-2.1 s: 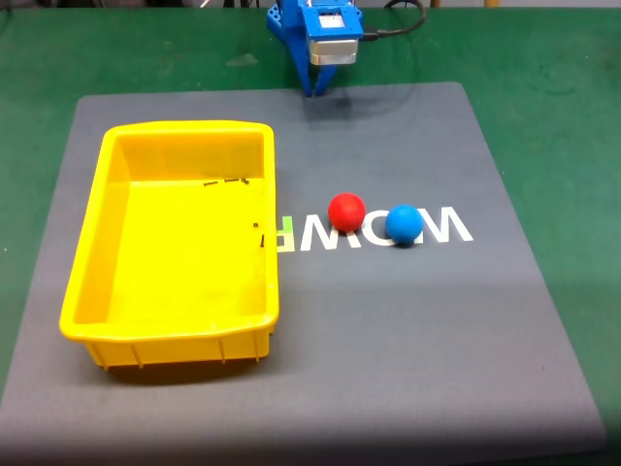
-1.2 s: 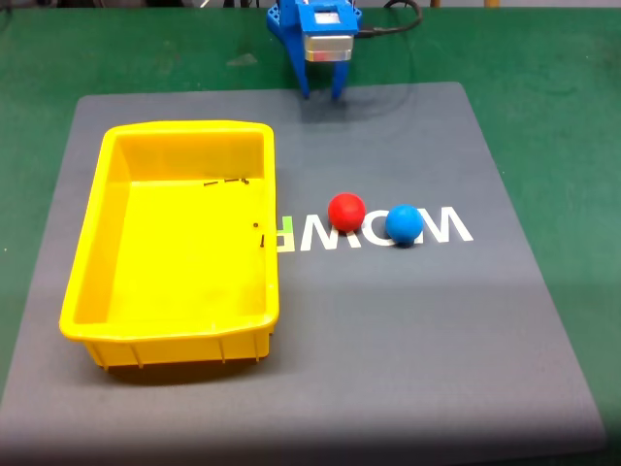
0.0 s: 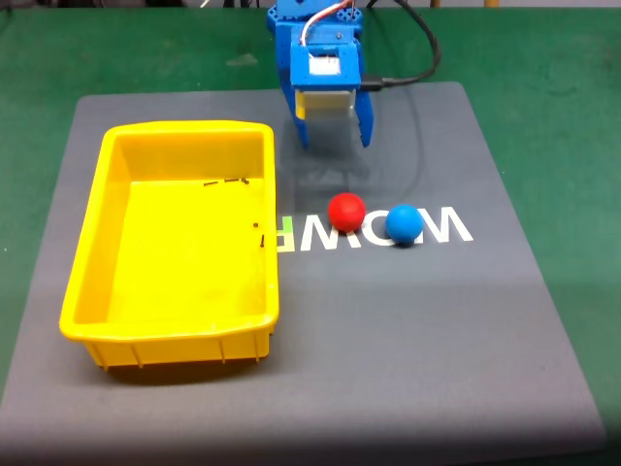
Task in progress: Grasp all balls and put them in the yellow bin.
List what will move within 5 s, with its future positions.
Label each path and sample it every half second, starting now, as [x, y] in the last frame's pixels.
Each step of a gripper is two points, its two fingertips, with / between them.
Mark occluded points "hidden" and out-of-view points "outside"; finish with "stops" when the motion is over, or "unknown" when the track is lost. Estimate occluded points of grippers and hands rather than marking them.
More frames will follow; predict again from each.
red ball: [346, 212] [346, 212] [346, 212] [346, 212] [346, 212] [346, 212] [345, 212] [339, 214] [344, 196] [321, 141] [245, 89]
blue gripper: [306, 148]/[366, 147] [306, 165]/[365, 164] [307, 182]/[366, 182] [312, 198]/[371, 197] [316, 209]/[375, 208] [318, 220]/[377, 218] [320, 228]/[372, 228] [323, 228]/[356, 229] [327, 215]/[362, 215] [302, 164]/[342, 166] [224, 112]/[265, 118]

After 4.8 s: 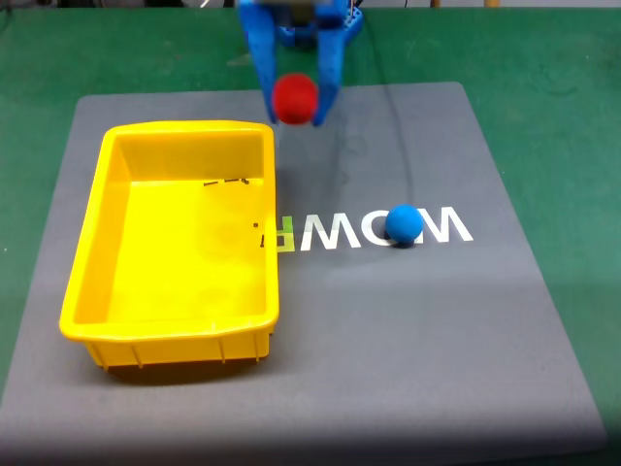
red ball: [295, 99] [171, 75] [158, 76] [144, 282] [118, 324] stops
blue gripper: [274, 123]/[316, 126] [150, 96]/[189, 105] [134, 92]/[183, 105] [134, 92]/[233, 104] [313, 111]/[417, 97] [358, 157]/[449, 139] [356, 195]/[440, 180] [355, 218]/[436, 201] [363, 236]/[439, 219] [375, 247]/[437, 233] [388, 248]/[425, 241]

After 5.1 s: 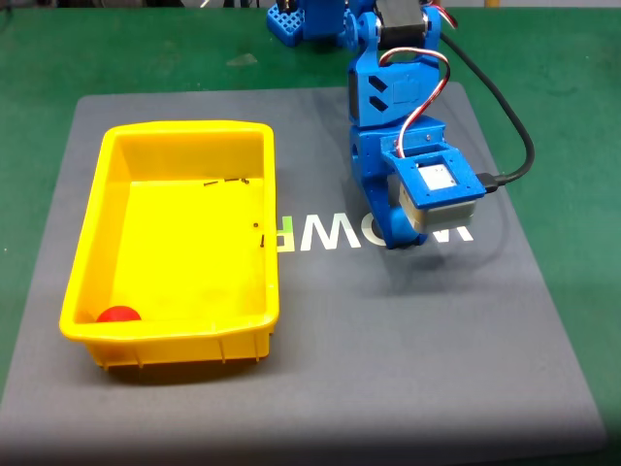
blue ball: [405, 224] [399, 189] [393, 154] [213, 118] [159, 108] [206, 221] [206, 285] [195, 296] stops
blue gripper: [390, 249]/[422, 243] [383, 216]/[417, 212] [376, 183]/[412, 181] [190, 141]/[231, 149] [136, 130]/[173, 141] [137, 126]/[223, 138] outside outside [310, 80]/[319, 79] [309, 84]/[318, 84] [307, 91]/[316, 90]

